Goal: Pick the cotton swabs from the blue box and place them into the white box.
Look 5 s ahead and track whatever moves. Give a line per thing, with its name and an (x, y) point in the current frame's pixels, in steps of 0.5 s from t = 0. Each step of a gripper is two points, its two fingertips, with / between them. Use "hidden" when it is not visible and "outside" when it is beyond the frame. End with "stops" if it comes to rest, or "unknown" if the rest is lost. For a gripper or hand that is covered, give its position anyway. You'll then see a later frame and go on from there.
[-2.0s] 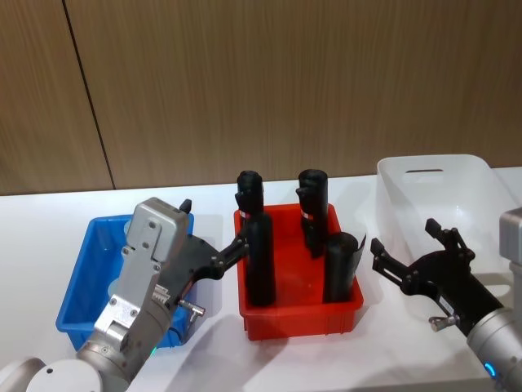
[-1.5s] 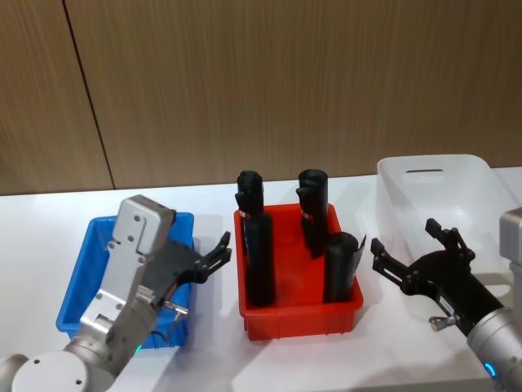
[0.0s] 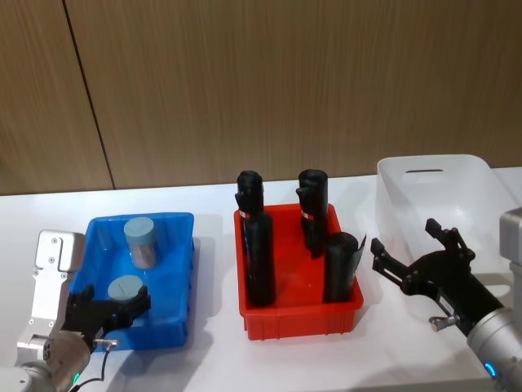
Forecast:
cotton swab jar with blue lid: (129, 301) (129, 301) (127, 301) (126, 293) (137, 267) (160, 243) (186, 242) (213, 253) (240, 264) (260, 272) (264, 275)
robot's left gripper: (93, 294)/(143, 297) (97, 296)/(146, 299) (107, 297)/(140, 299) (104, 296)/(136, 299) (113, 260)/(145, 268) (136, 234)/(167, 247) (168, 224)/(196, 243) (201, 229)/(223, 252) (229, 242)/(245, 269) (244, 250)/(257, 279) (248, 252)/(260, 282)

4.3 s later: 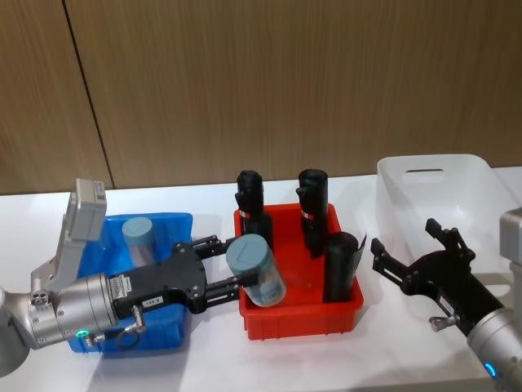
cotton swab jar with blue lid: (256, 270) (264, 274) (265, 275) (263, 276) (264, 276) (265, 276) (265, 276) (264, 277) (257, 276) (264, 271) (316, 249)
robot's left gripper: (240, 248)/(254, 277) (247, 251)/(259, 281) (248, 252)/(260, 282) (249, 253)/(261, 283) (249, 253)/(261, 283) (249, 253)/(261, 283) (249, 253)/(261, 283) (249, 253)/(261, 283) (248, 251)/(261, 284) (245, 246)/(263, 292) (245, 246)/(263, 292)
robot's right gripper: (375, 241)/(427, 222) (374, 242)/(426, 222) (359, 256)/(407, 228) (333, 286)/(373, 246) (302, 313)/(333, 264) (275, 319)/(302, 267) (256, 317)/(281, 264) (247, 309)/(267, 268) (244, 303)/(260, 270) (248, 299)/(265, 266) (290, 279)/(309, 249)

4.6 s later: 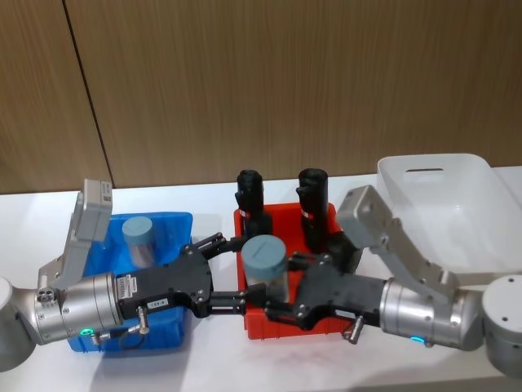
cotton swab jar with blue lid: (266, 270) (328, 243) (386, 219) (436, 200) (462, 196) (470, 269) (482, 283) stops
robot's left gripper: (245, 246)/(263, 292) (245, 246)/(263, 292) (245, 246)/(263, 292) (245, 246)/(263, 292) (245, 246)/(263, 292) (245, 246)/(263, 292) (245, 243)/(268, 286) (243, 238)/(273, 278) (236, 232)/(273, 268) (227, 225)/(268, 259) (212, 218)/(259, 247)
robot's right gripper: (252, 297)/(269, 264) (305, 272)/(324, 243) (375, 236)/(398, 210) (422, 211)/(449, 192) (441, 210)/(468, 197) (441, 214)/(484, 196) (429, 219)/(473, 201) (405, 229)/(451, 209) (386, 237)/(435, 217) (375, 241)/(427, 222) (375, 241)/(428, 222)

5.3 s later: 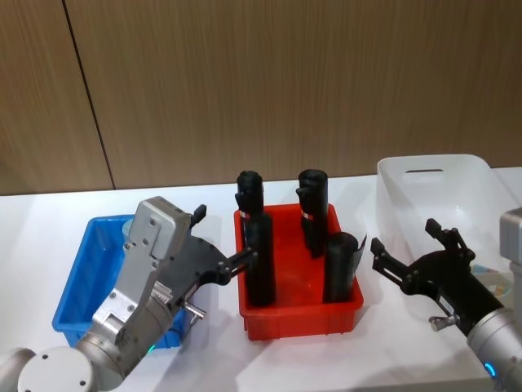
black garbage bag roll: (340, 272) (340, 272) (340, 272) (340, 272) (340, 272) (340, 272) (340, 267) (339, 262) (348, 235) (370, 179) (418, 154)
robot's left gripper: (203, 214)/(252, 241) (189, 209)/(242, 233) stops
robot's right gripper: (375, 241)/(428, 222) (375, 241)/(428, 222) (373, 243)/(426, 224) (357, 261)/(405, 237) (338, 269)/(382, 244) (326, 268)/(367, 243) (321, 262)/(355, 241) (324, 253)/(345, 240) (324, 217)/(346, 205) (354, 158)/(378, 145) (403, 133)/(429, 122)

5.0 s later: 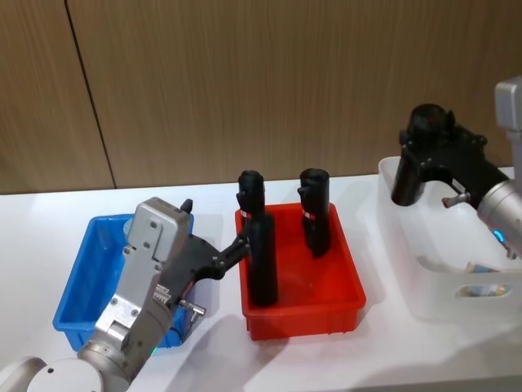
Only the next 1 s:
black garbage bag roll: (418, 154) (438, 178) (444, 206)
robot's right gripper: (403, 133)/(429, 122) (428, 153)/(452, 145) (430, 176)/(467, 167)

